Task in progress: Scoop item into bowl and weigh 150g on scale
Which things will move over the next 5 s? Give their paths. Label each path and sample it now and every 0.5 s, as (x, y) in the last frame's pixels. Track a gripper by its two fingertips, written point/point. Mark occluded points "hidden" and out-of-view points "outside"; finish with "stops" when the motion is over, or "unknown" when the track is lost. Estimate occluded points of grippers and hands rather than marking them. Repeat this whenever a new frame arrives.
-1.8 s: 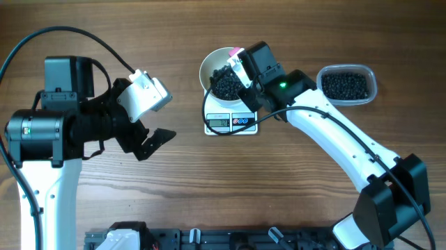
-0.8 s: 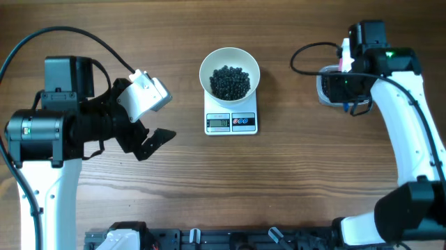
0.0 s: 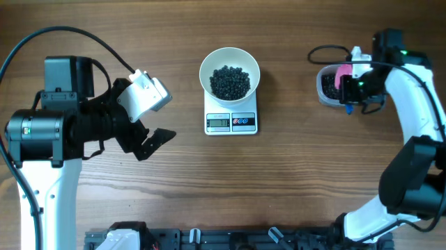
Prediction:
pink scoop with blue handle: (345, 83) (339, 90) stops
robot's right gripper: (341, 99)/(342, 99) (335, 107)/(336, 107) (322, 111)/(332, 115) (327, 111)/(338, 116) (334, 93)/(356, 108) (373, 106)/(384, 140) (353, 121)/(349, 149) (324, 108)/(319, 133) (329, 96)/(323, 117) (332, 99)/(326, 114) (329, 105)/(328, 108)

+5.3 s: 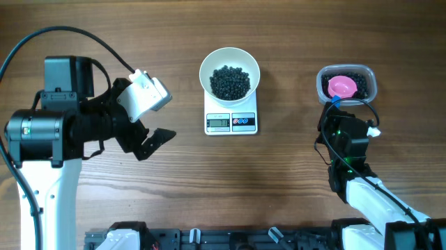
pink scoop with blue handle: (339, 92) (338, 93) (338, 93) (345, 87) (361, 75) (368, 74) (369, 69) (376, 67) (394, 44) (382, 48) (353, 79)
robot's right gripper: (328, 105)/(328, 106) (325, 106)/(324, 106) (328, 101)/(328, 102) (333, 100)/(333, 101) (350, 84)/(350, 85) (371, 82)/(371, 83) (364, 86)/(364, 87) (371, 82)/(372, 83) (401, 45)/(402, 45) (388, 57)/(389, 58) (361, 93)/(362, 93)

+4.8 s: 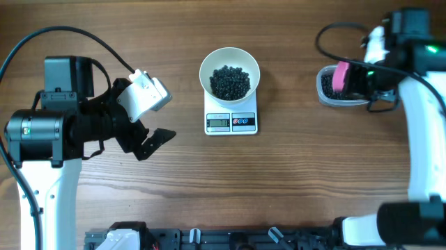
pink scoop with blue handle: (346, 78) (364, 80) (358, 81) (350, 84) (346, 86) (347, 87) (348, 89) (346, 89) (350, 88) (354, 88) (359, 87)
robot's right gripper: (349, 92)/(350, 93) (368, 87)/(369, 87) (367, 92)/(368, 92) (358, 96)/(359, 96) (347, 100)/(348, 100) (346, 102)/(347, 102) (352, 101)/(353, 101) (351, 104)/(352, 104) (356, 101)/(356, 102) (364, 105)/(365, 105) (373, 107)/(373, 107)

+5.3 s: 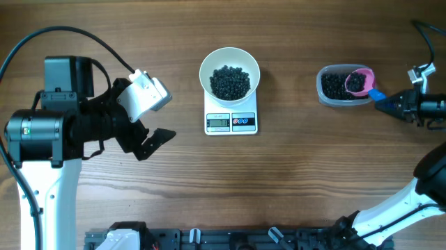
pink scoop with blue handle: (364, 85) (364, 73) (315, 66) (269, 63) (242, 70) (241, 65) (240, 59) (238, 59) (238, 60) (237, 60) (233, 60)
robot's right gripper: (376, 105)/(376, 106) (372, 94)/(373, 95) (330, 84)/(330, 84) (284, 83)/(284, 83) (259, 90)/(260, 90) (257, 81)/(258, 81) (258, 77)/(258, 76) (254, 78)/(255, 77) (254, 78)/(255, 77) (256, 77)/(256, 76) (251, 79)/(252, 79)

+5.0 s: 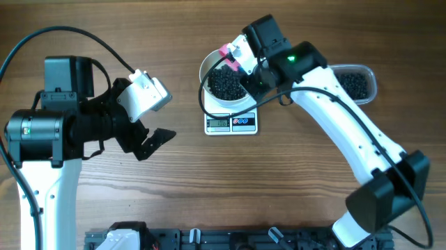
pink scoop with blue handle: (233, 60) (282, 68) (331, 75) hidden hidden hidden hidden hidden (345, 89) (347, 90) (351, 90)
robot's right gripper: (251, 79)/(252, 79) (262, 83)/(262, 82) (348, 89)/(349, 89) (365, 105)/(366, 104) (358, 103)/(359, 103) (358, 99)/(358, 99) (343, 102)/(344, 102) (343, 106)/(344, 106) (349, 107)/(350, 107) (341, 112)/(342, 112) (354, 114)/(354, 114)

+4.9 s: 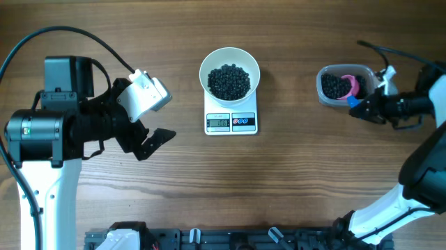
pink scoop with blue handle: (349, 90) (358, 89) (359, 85) (329, 73) (280, 64) (250, 65) (241, 64) (243, 62) (245, 59) stops
robot's right gripper: (351, 113)/(351, 114) (360, 114)/(361, 114) (363, 110)/(364, 111) (335, 98)/(335, 98) (275, 87)/(275, 87) (250, 88)/(250, 87) (251, 92)/(251, 91) (255, 86)/(255, 86) stops

